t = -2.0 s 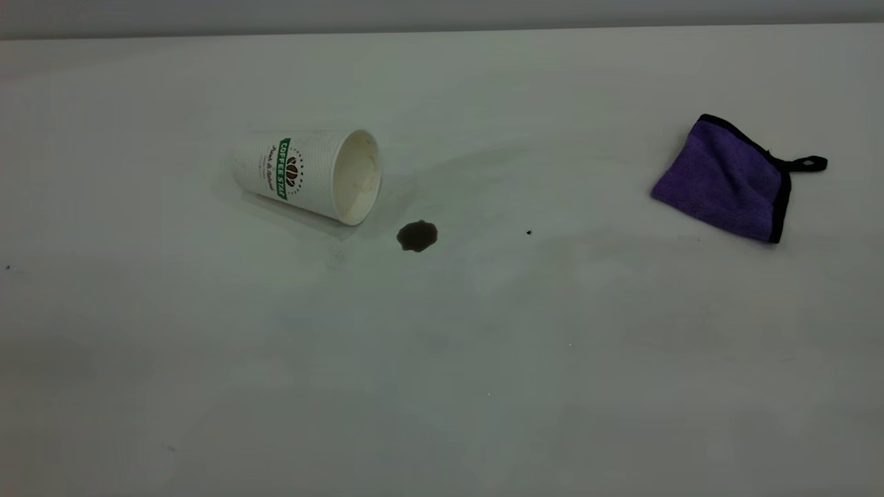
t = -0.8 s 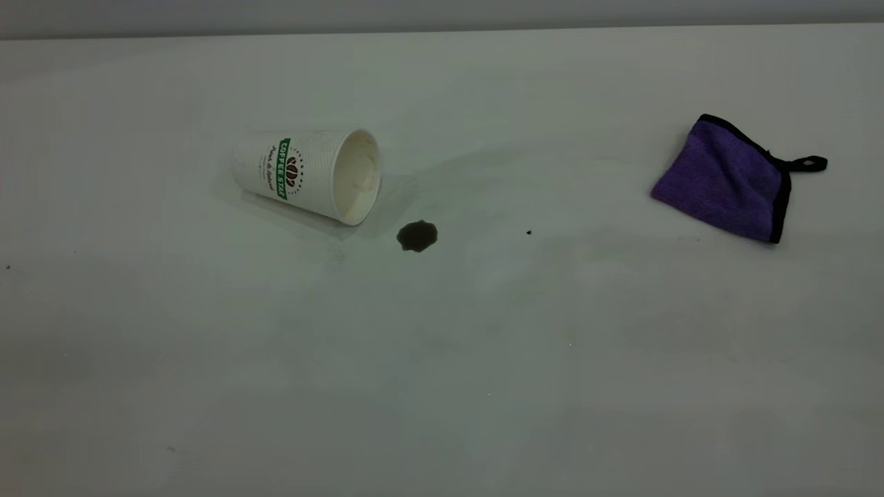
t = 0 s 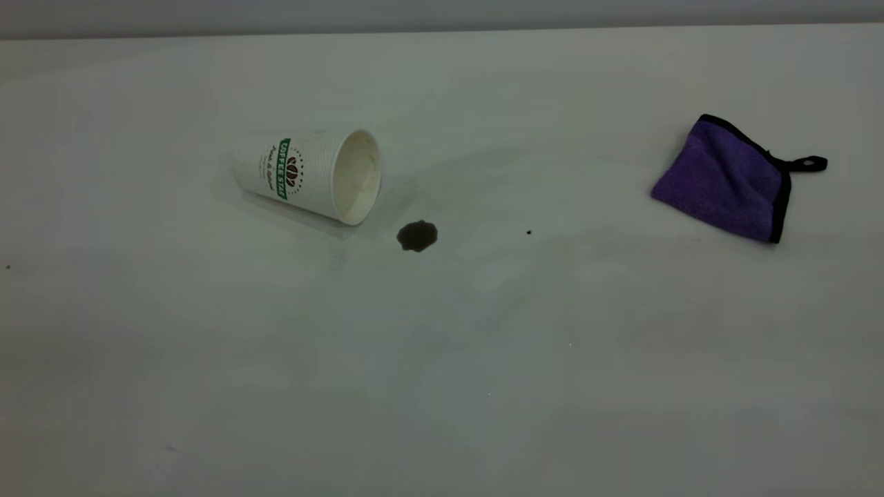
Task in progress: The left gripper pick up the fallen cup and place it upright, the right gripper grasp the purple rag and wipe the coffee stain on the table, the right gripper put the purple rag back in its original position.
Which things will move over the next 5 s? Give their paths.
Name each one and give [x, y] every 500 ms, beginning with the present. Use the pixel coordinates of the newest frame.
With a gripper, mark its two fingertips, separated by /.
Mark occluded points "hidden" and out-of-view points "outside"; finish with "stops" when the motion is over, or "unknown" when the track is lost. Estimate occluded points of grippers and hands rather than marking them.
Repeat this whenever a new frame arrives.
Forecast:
white paper coffee cup: [311, 174] [311, 174] [311, 174] [311, 174] [311, 174] [310, 174] [315, 133] [330, 59] [334, 75] [338, 90] [339, 101]
robot's left gripper: outside outside outside [186, 39]/[265, 93] [325, 90]/[380, 138] [319, 109]/[362, 162] [332, 105]/[336, 112] outside outside [310, 55]/[312, 55] [306, 77]/[319, 77]

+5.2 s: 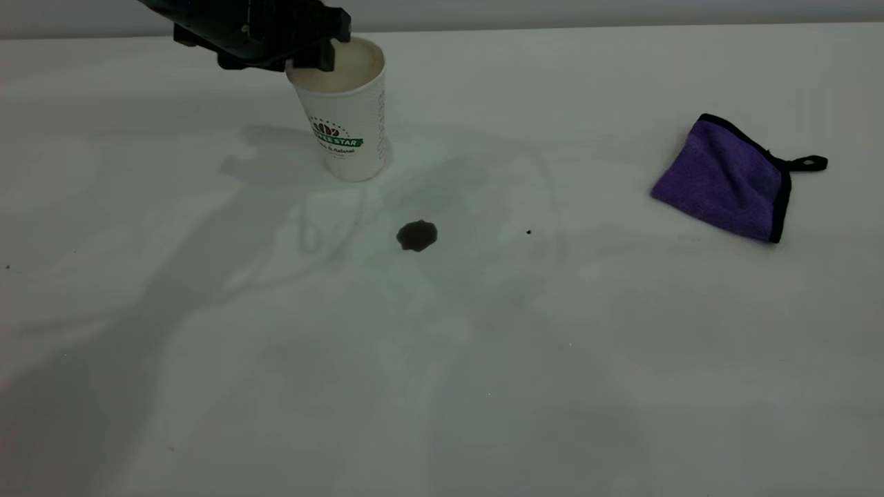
robot's left gripper: [294, 64]/[339, 64] outside outside outside outside stops

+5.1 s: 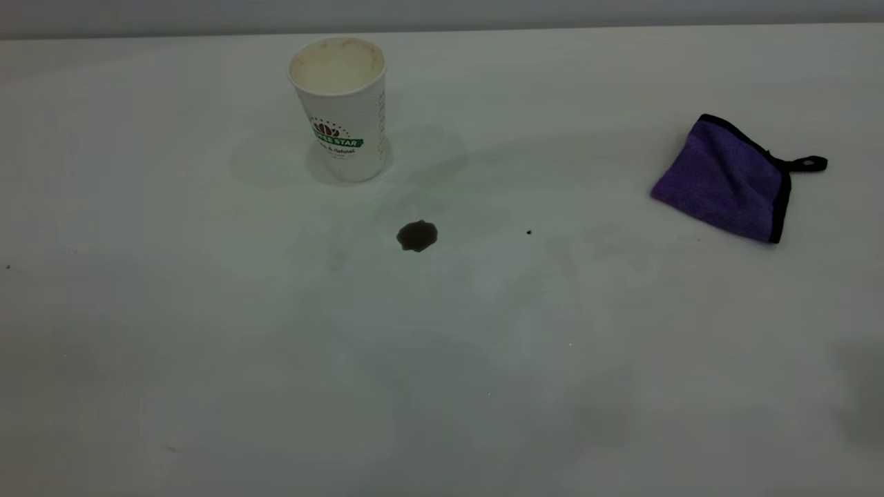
purple rag with black trim: [729, 179] [729, 179] [730, 181] [731, 182] [732, 182] [674, 187] [494, 171] [422, 239] [384, 254] [416, 214] [564, 182]
robot's right gripper: outside [844, 50]/outside [712, 142]/[784, 124] [693, 164]/[755, 149] [721, 178]/[756, 169] [684, 178]/[690, 177] [505, 146]/[511, 144] [427, 222]/[433, 219] [376, 227]/[382, 225] [416, 209]/[422, 208] [588, 162]/[594, 161]

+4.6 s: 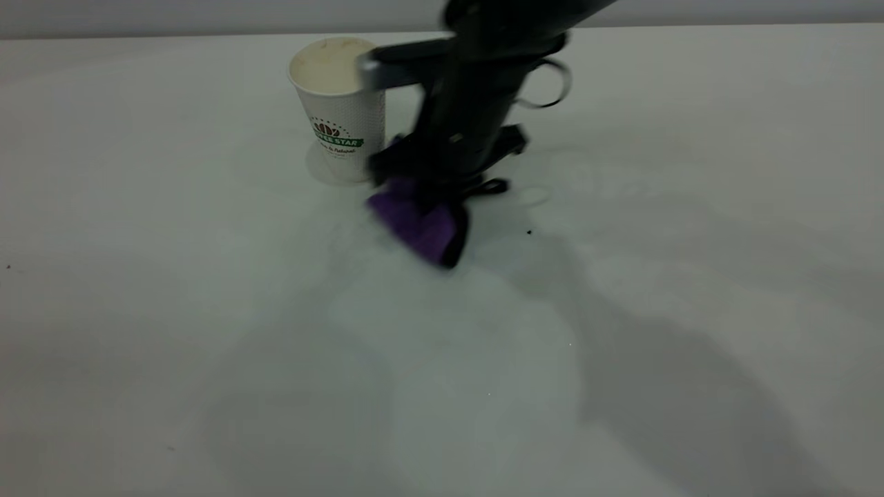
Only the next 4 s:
purple rag with black trim: [421, 208] [583, 179] [706, 156] stops
robot's right gripper: [432, 199]/[438, 197] [610, 159]/[616, 158] [703, 138]/[755, 129] outside outside outside outside outside outside

